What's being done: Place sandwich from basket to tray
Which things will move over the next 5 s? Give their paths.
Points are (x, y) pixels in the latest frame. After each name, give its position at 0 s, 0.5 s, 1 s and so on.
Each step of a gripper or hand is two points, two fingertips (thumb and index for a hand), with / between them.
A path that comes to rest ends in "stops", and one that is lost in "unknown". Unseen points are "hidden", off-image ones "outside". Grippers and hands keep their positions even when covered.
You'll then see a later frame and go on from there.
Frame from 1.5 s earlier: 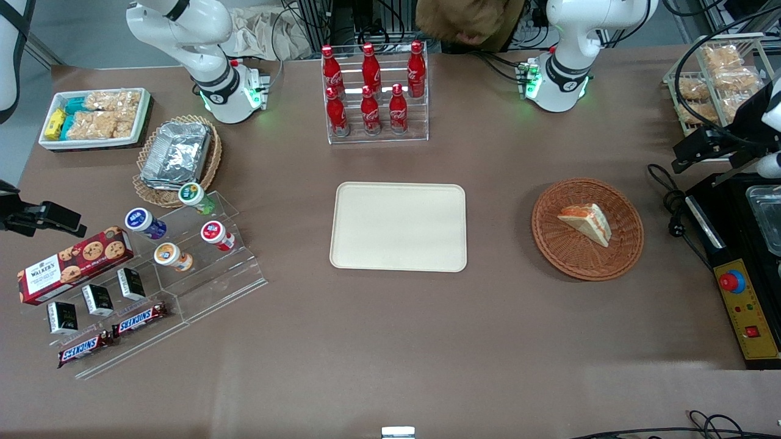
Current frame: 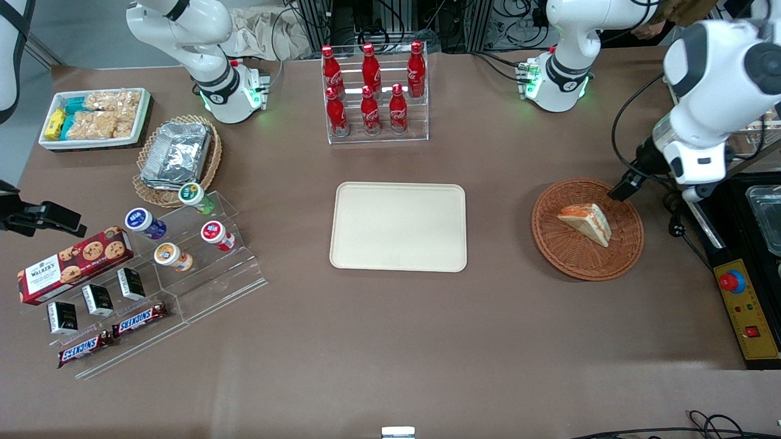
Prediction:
wrapped triangular sandwich: (588, 223) (588, 223) (588, 223) (587, 224) (588, 228) (611, 206) (550, 193) (468, 218) (454, 226) stops
gripper: (613, 197)/(633, 170) (594, 217)/(605, 190) (585, 230)/(593, 203) (579, 232)/(584, 213) (583, 228)/(586, 219) (606, 198)/(611, 192) (541, 171)/(550, 168) (461, 194)/(469, 193) (446, 206)/(453, 206) (441, 216)/(452, 216) (432, 222)/(464, 220)

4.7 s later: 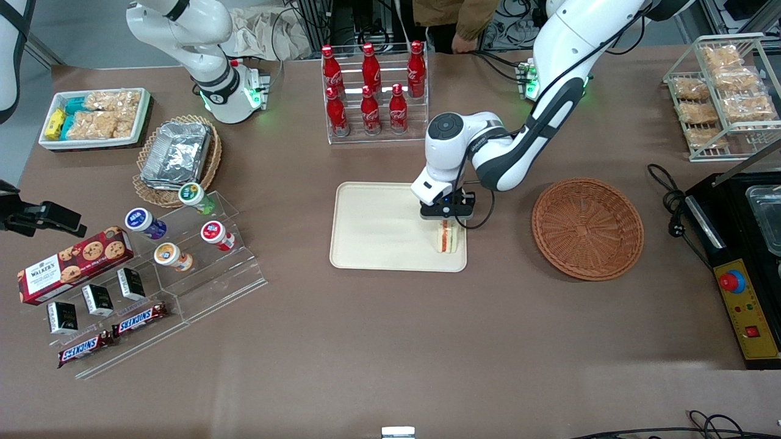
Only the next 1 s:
human hand on the right: (453, 46)/(459, 51) (451, 11)/(456, 19) (467, 8)/(472, 14)
gripper: (436, 218)/(457, 217) (434, 222)/(468, 217) (466, 213)/(506, 200)

